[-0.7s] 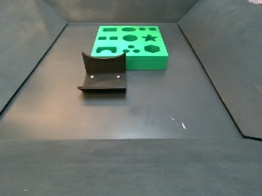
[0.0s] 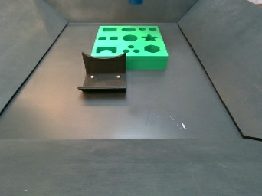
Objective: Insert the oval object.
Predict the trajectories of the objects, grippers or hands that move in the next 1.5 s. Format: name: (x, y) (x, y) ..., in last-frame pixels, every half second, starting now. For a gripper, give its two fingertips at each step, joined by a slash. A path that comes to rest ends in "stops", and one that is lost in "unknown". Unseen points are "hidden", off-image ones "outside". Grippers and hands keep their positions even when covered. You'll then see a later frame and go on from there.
blue oval peg: (136, 1) (130, 9) (127, 17) (128, 25)
robot gripper: outside (121, 5)/(139, 5) (119, 15)/(136, 15) (120, 23)/(137, 23)

